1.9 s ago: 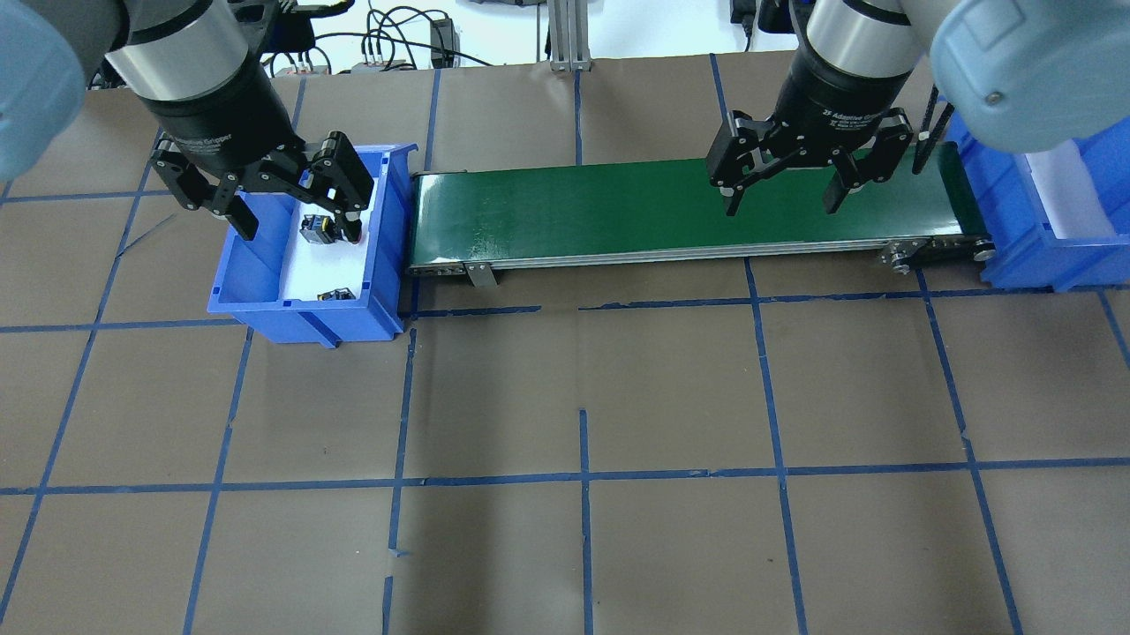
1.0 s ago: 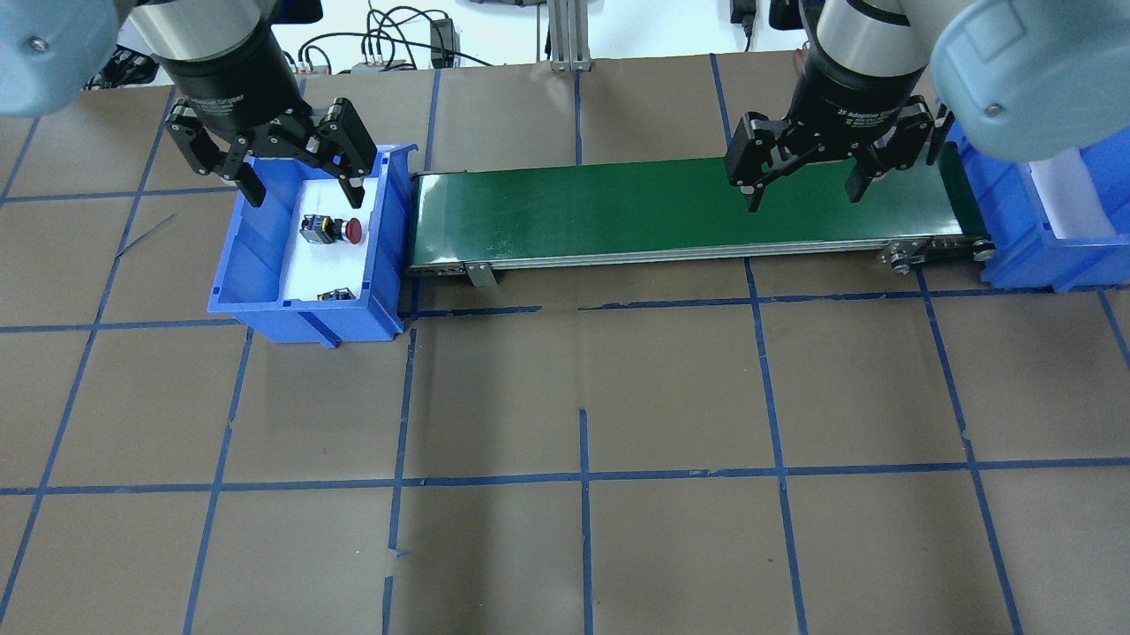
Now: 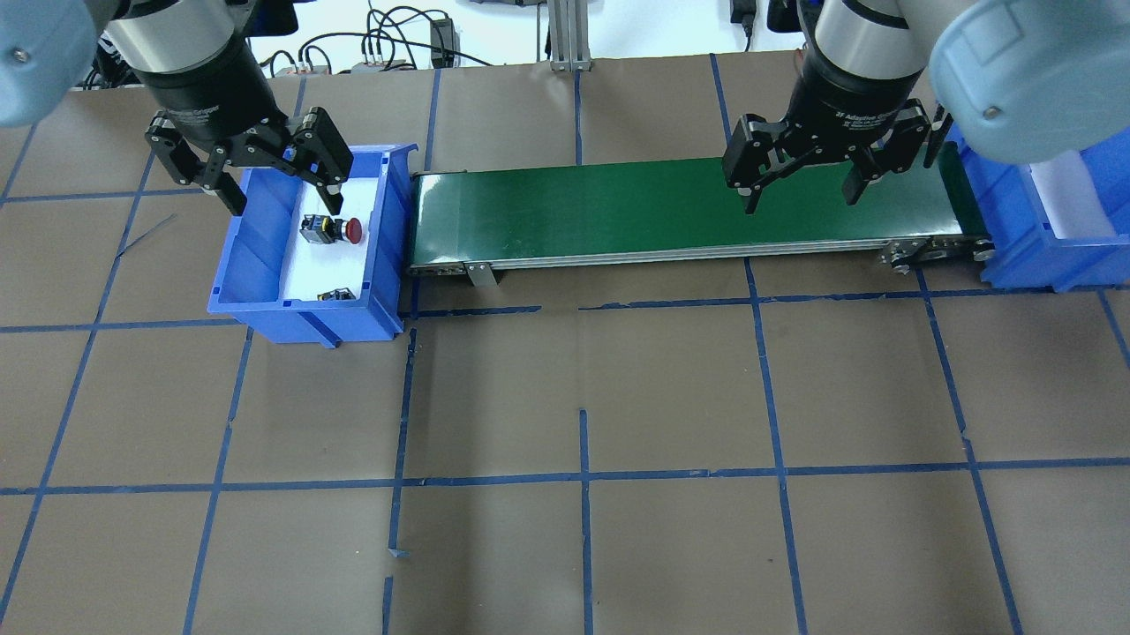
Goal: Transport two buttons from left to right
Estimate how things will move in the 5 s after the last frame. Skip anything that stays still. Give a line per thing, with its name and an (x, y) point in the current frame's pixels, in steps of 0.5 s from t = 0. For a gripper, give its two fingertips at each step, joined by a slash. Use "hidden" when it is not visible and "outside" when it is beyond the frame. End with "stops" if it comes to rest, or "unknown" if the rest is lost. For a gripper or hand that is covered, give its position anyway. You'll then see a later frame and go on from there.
red-capped push button: (330, 229) (330, 229) (330, 229) (331, 232) (332, 238) (348, 219) (367, 196) (397, 189) (444, 202) (490, 215) (503, 212)
robot's left gripper: (246, 209)/(334, 208) (253, 186)/(318, 204) (301, 178)/(332, 220) (325, 205)/(332, 252) (331, 228)/(332, 262) (310, 195)/(315, 212) (334, 169)/(353, 179) (438, 187)/(461, 186) (475, 210)/(497, 209) (458, 198)/(504, 197) (371, 176)/(439, 183)

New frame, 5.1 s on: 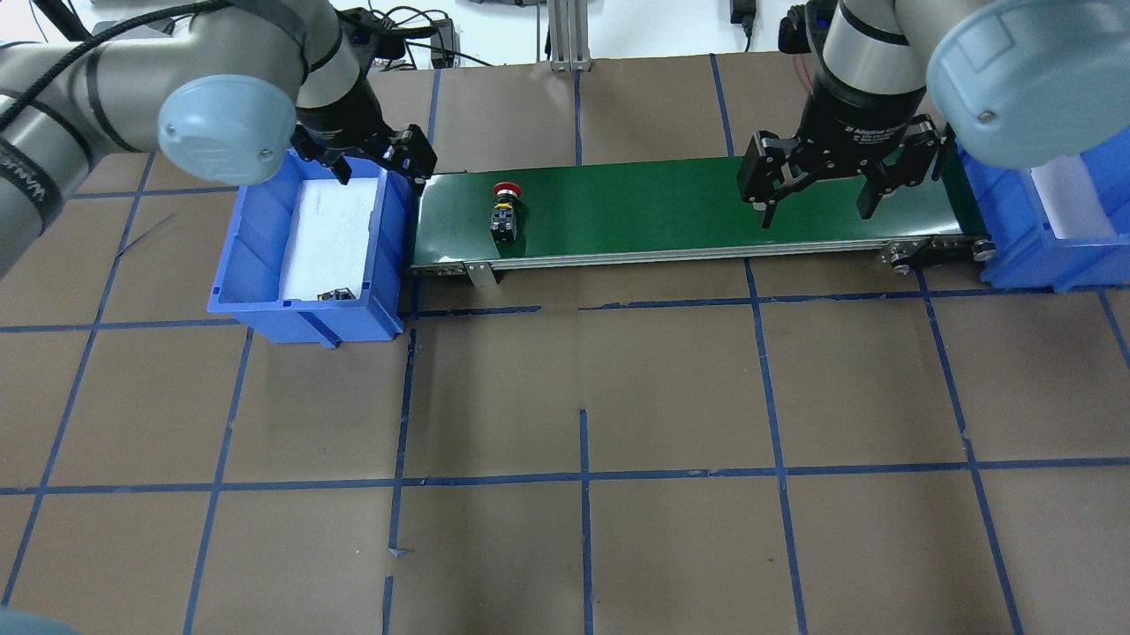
red-capped push button: (505, 212) (514, 211) (523, 210) (530, 210) (537, 210) (549, 209) (559, 208) (568, 208) (577, 207) (585, 207) (594, 206)
yellow-capped push button: (328, 300) (328, 300) (328, 300) (328, 300) (328, 300) (324, 300) (308, 254) (291, 205) hidden hidden hidden
robot's left gripper: (355, 178)/(422, 188) (286, 210)/(344, 234) (271, 247)/(334, 249) (288, 291)/(349, 284) (288, 304)/(349, 296) (289, 307)/(348, 300) (283, 279)/(335, 274) (273, 184)/(328, 189) (372, 132)/(408, 169) (470, 154)/(477, 202) (478, 176)/(466, 221)
robot's right gripper: (767, 221)/(858, 213) (773, 225)/(868, 217) (788, 218)/(883, 212) (784, 214)/(877, 209) (784, 214)/(876, 208) (785, 216)/(877, 211) stops

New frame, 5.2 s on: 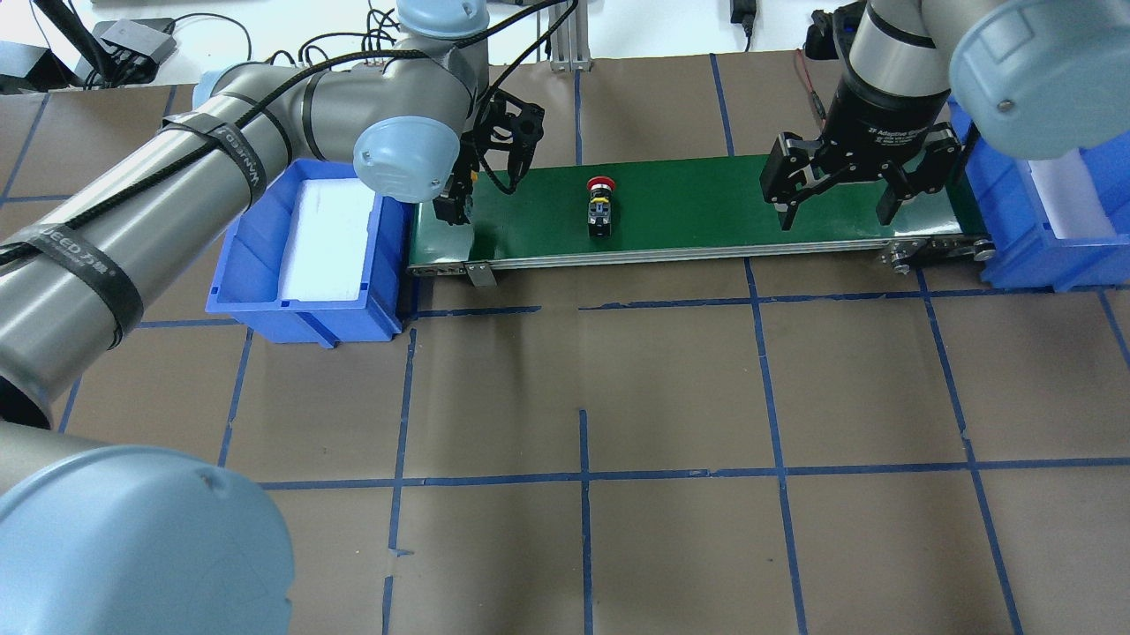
red-capped push button: (599, 206) (608, 205) (618, 205) (628, 204) (637, 203) (647, 203) (658, 203) (668, 201) (678, 201) (687, 201) (697, 201)
yellow-capped push button: hidden hidden hidden hidden (479, 199) (498, 189) (508, 187) (518, 187) (527, 186) (536, 186) (545, 185)
robot's left gripper: (469, 170)/(456, 215) (465, 188)/(453, 231) (465, 171)/(454, 218) (466, 163)/(456, 215) (466, 161)/(457, 219) (442, 142)/(437, 204) (367, 137)/(398, 201) (309, 186)/(386, 218) (306, 235)/(392, 235) (308, 232)/(395, 221) (299, 230)/(388, 220)
robot's right gripper: (788, 223)/(878, 218) (788, 224)/(878, 219) (787, 224)/(877, 219) (789, 224)/(877, 221) (789, 224)/(878, 221) (792, 223)/(880, 220) (804, 217)/(890, 216) (804, 210)/(889, 208) (798, 196)/(880, 194) (750, 201)/(826, 195) (718, 202)/(788, 196)

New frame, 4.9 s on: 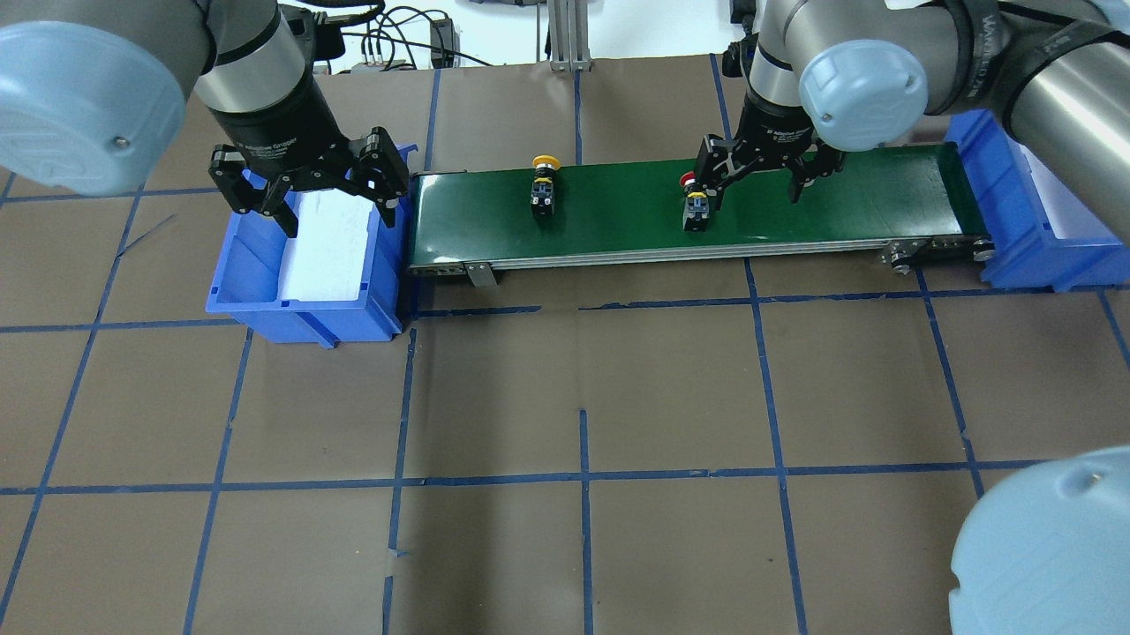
red-capped push button: (696, 201) (707, 201) (715, 201) (721, 200) (729, 192) (778, 164) (873, 138) (971, 123) (1069, 110) (1097, 118) (1052, 145)
yellow-capped push button: (544, 185) (555, 185) (563, 184) (573, 183) (581, 183) (591, 182) (600, 182) (609, 181) (620, 180) (625, 180) (638, 180)
robot's right gripper: (719, 204)/(790, 197) (707, 206)/(775, 204) (693, 203)/(757, 207) (689, 212)/(745, 217) (717, 206)/(740, 207) (767, 171)/(790, 171) (879, 143)/(904, 143) (983, 134)/(1008, 131) (1081, 128)/(1105, 121) (1091, 143)/(1114, 137) (1052, 161)/(1074, 157)

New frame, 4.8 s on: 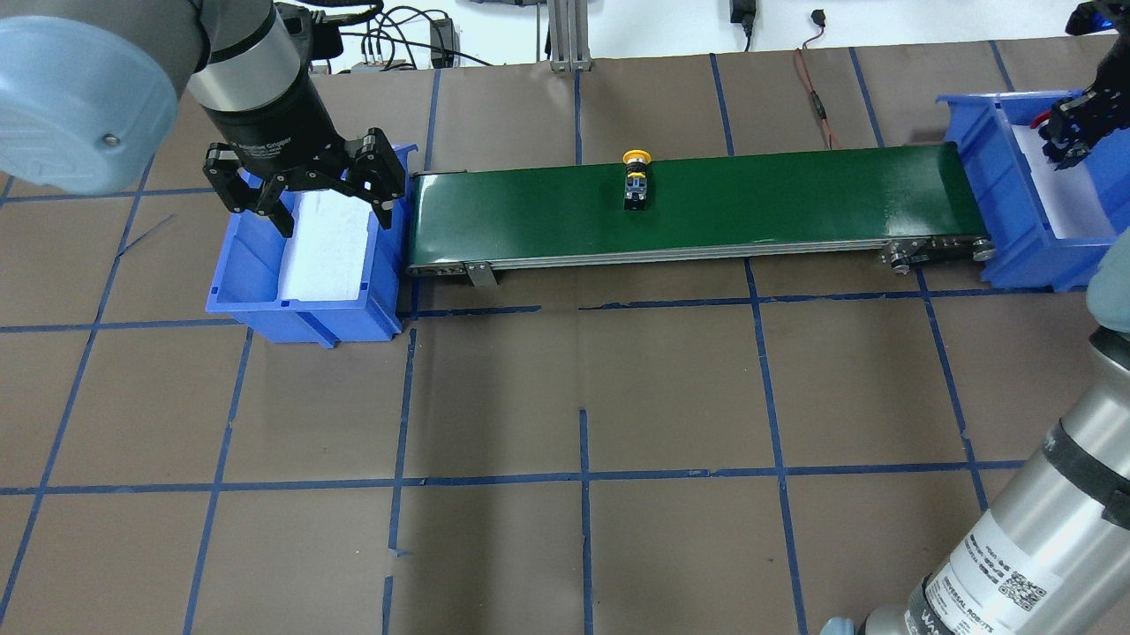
red-capped push button: (1058, 139) (1045, 155) (1045, 171) (1045, 171) (1045, 171) (1045, 171) hidden hidden hidden (1045, 171) (1045, 171)
yellow-capped push button: (636, 180) (643, 180) (654, 178) (664, 177) (674, 177) (682, 176) (691, 176) (704, 174) (719, 172) (782, 148) (941, 110)
robot's left gripper: (295, 231)/(384, 222) (295, 234)/(384, 226) (294, 235)/(384, 227) (296, 239)/(385, 231) (292, 251)/(383, 243) (291, 255)/(383, 247) (291, 256)/(382, 248) (290, 256)/(382, 247) stops
robot's right gripper: (1063, 151)/(1085, 146) (1050, 169)/(1072, 165) (1053, 154)/(1105, 142) (1009, 116)/(1070, 100) (877, 100)/(941, 84) (743, 145)/(811, 133) (682, 191)/(746, 180) (682, 197)/(739, 191) (708, 191)/(731, 189) (769, 161)/(793, 158) (942, 126)/(968, 123)

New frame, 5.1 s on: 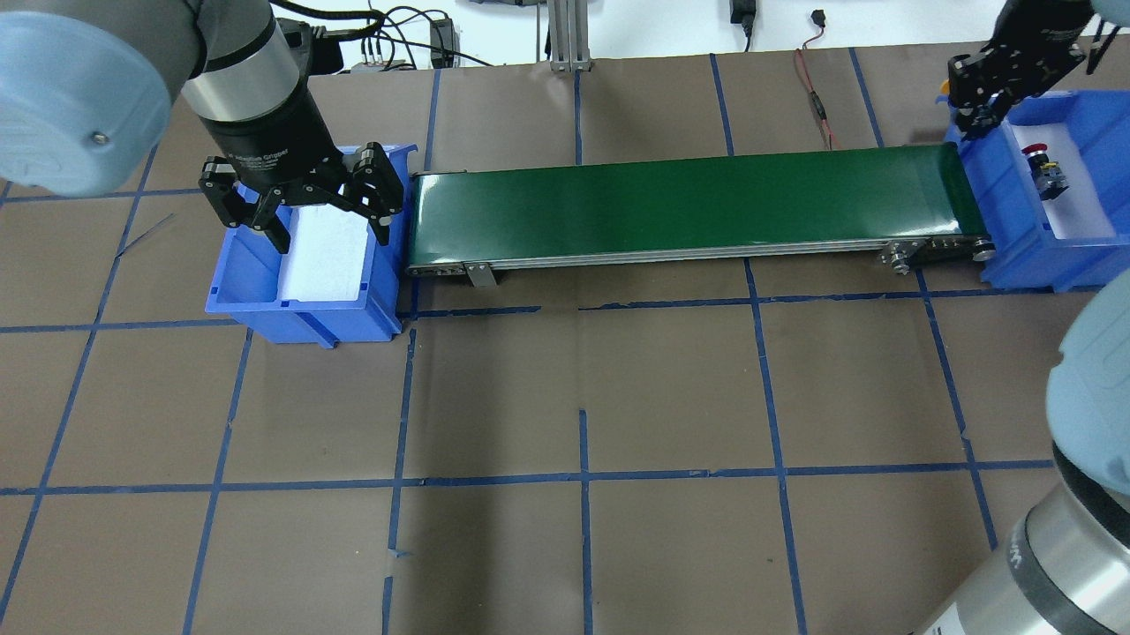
yellow-capped push button: (966, 104) (1061, 131) (1052, 162) (1049, 174) (1047, 173) stops
robot's right gripper: (966, 123)/(992, 120) (1075, 148)/(1098, 144) (1065, 180)/(1086, 176) (1047, 196)/(1067, 193) (1045, 198)/(1065, 195) (1036, 200)/(1073, 193) (1044, 182)/(1101, 171) (1038, 130)/(1100, 114) (945, 113)/(1022, 93) (830, 164)/(921, 143) (780, 161)/(878, 155)

